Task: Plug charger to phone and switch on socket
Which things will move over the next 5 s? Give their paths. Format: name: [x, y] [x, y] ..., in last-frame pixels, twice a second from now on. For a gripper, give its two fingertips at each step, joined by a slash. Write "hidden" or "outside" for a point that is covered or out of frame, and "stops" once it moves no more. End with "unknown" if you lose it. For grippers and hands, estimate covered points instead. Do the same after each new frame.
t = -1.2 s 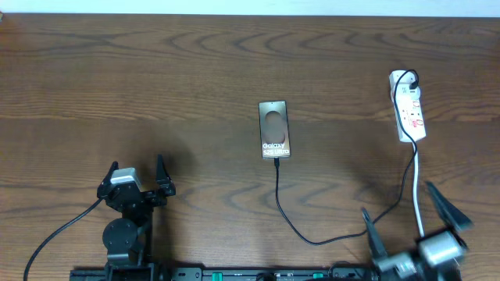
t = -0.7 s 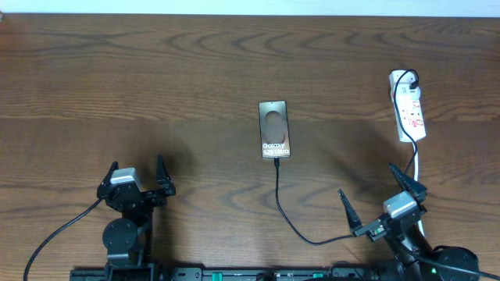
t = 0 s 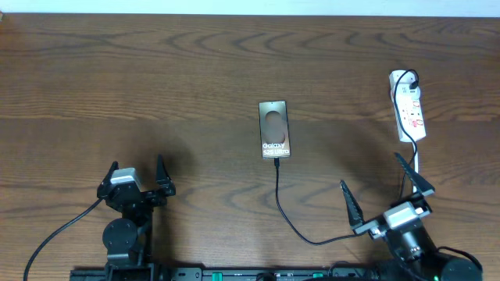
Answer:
robot's right gripper: [342, 180]/[391, 154] [333, 173]/[378, 150] [345, 162]/[391, 147] [350, 164]/[393, 155] [359, 161]/[402, 157] stops

